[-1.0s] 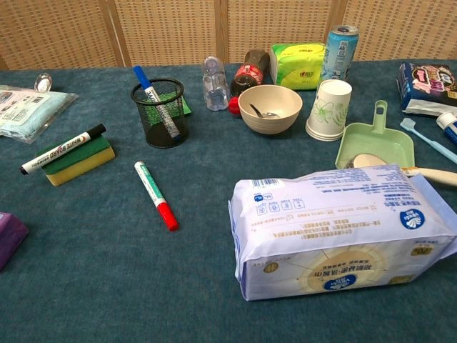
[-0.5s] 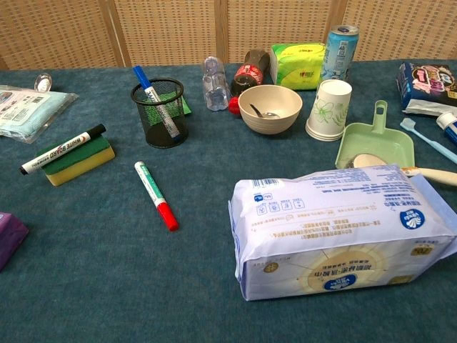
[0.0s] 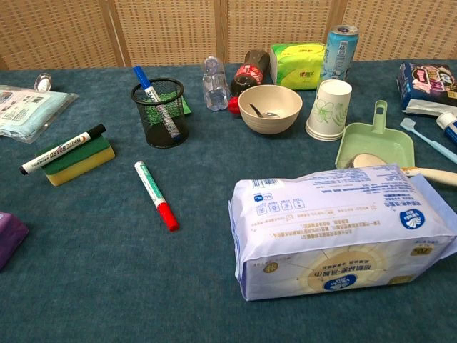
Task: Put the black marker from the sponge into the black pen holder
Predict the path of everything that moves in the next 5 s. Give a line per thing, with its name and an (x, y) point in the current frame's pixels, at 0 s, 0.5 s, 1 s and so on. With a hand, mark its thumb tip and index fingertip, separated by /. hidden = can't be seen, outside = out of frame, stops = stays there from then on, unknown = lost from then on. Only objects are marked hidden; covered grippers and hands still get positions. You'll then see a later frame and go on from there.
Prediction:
black-capped whiteboard marker: (63, 149) (63, 149) (63, 149) (63, 149) (63, 149) (63, 149) (63, 149) (63, 149) (60, 152) (57, 140) (60, 89)
five-fingered robot hand: outside outside (58, 146)/(52, 120) (53, 149)/(46, 127) (56, 152)/(48, 132) (63, 153)/(57, 137) (74, 154)/(68, 139) (77, 152)/(74, 139) (74, 153)/(69, 141) (68, 142)/(65, 130) (69, 93)/(64, 79)

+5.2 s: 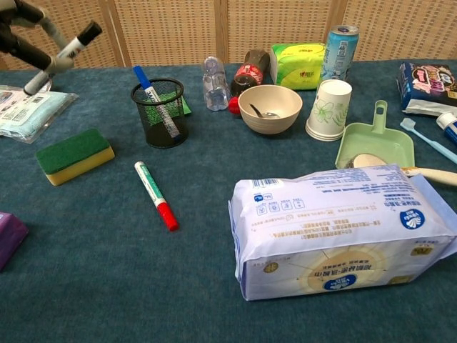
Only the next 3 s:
black-capped whiteboard marker: (62, 59) (90, 0) (149, 17) (162, 43) (170, 68) (170, 92) (167, 104)
five-fingered robot hand: (71, 63)/(65, 47) (93, 0)/(89, 0) (155, 19)/(146, 6) (169, 45)/(162, 31) (175, 62)/(172, 49) (170, 54)/(168, 32) (165, 36)/(159, 0)

